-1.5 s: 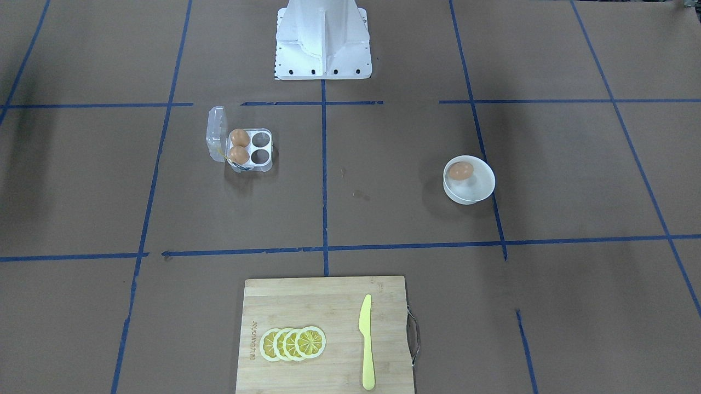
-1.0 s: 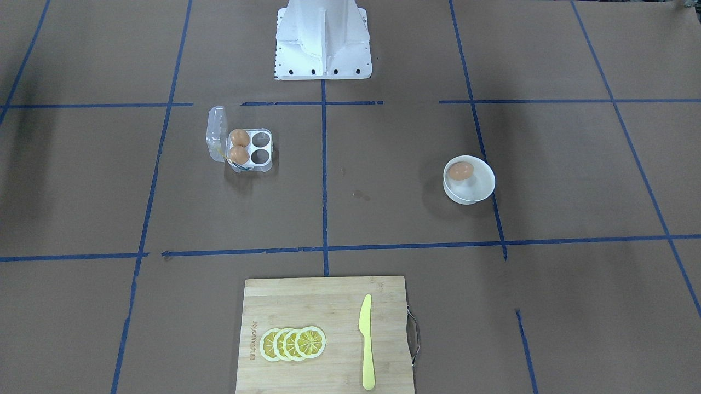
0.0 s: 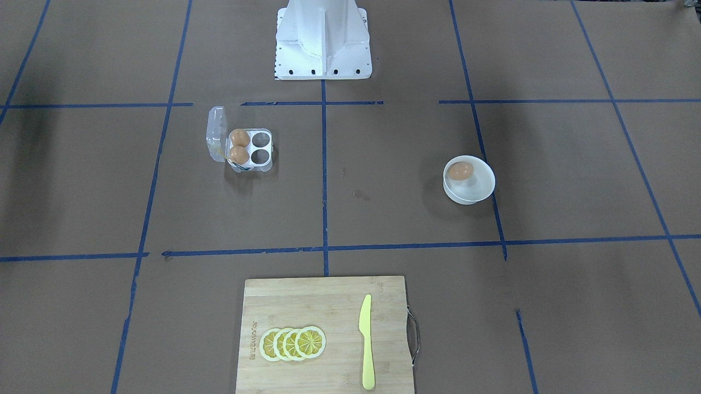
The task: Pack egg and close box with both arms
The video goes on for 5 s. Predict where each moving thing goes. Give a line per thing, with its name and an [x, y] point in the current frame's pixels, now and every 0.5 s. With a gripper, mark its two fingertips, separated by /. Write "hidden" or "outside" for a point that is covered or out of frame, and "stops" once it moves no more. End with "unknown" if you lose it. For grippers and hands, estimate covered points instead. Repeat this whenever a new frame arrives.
robot's left gripper: outside outside outside outside/[697, 168] [646, 197]/[601, 170] [552, 189]/[518, 162] [506, 184]/[478, 159] [487, 187]/[464, 163] [482, 186]/[460, 162] [482, 186]/[460, 163] [476, 184]/[455, 161]

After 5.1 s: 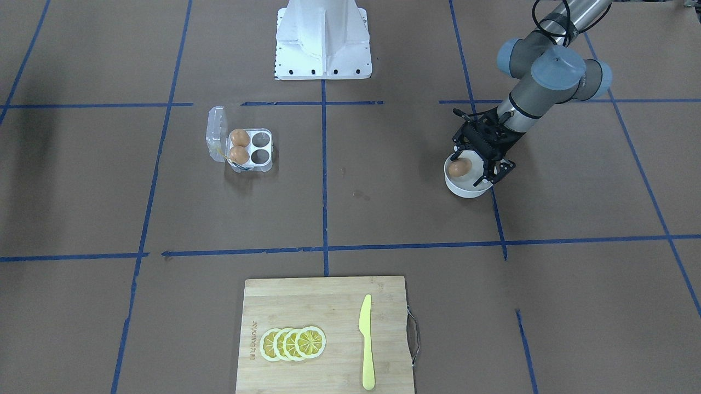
brown egg: [459, 167] [461, 167] [462, 167] [467, 170] [475, 176] [480, 181] [436, 173] [392, 164] [348, 151] [305, 134] [270, 126]
robot's left gripper: [474, 184]/[453, 160] [469, 183]/[450, 161] [468, 183]/[451, 163] [468, 182]/[453, 165] [469, 182]/[457, 169] [484, 193]/[470, 179] [458, 191]/[443, 174] [405, 179]/[394, 160] [342, 163]/[331, 146] [296, 140]/[287, 124] [270, 137]/[262, 121]

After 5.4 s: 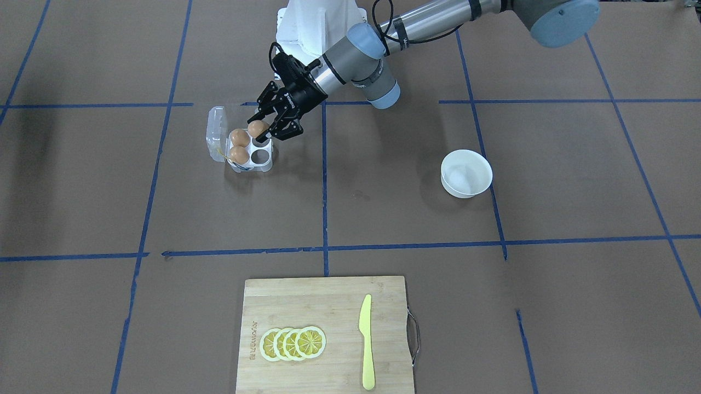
robot's left gripper: [256, 141]/[249, 126] [250, 144]/[243, 129] [253, 146]/[243, 125] [254, 146]/[241, 118] [252, 151]/[236, 119] [278, 170]/[252, 136] [372, 188]/[338, 159] [580, 223]/[523, 195] outside/[699, 200] outside outside

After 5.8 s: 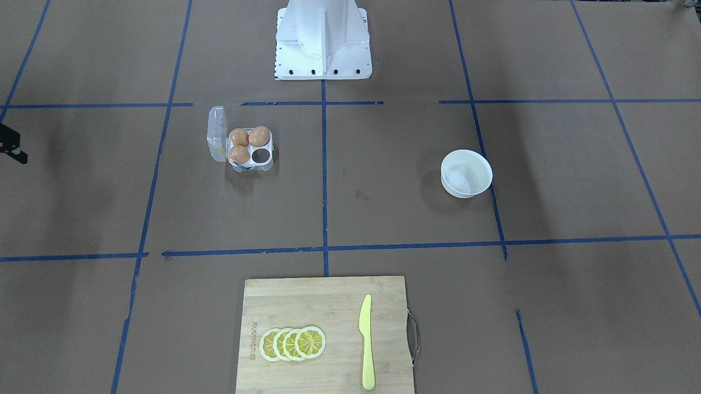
robot's right gripper: [27, 160]/outside [133, 137]/[91, 146] [219, 124]/[182, 130] [256, 107]/[221, 121] [233, 118]/[196, 129] [159, 143]/[116, 153] [20, 165]/outside outside outside outside outside

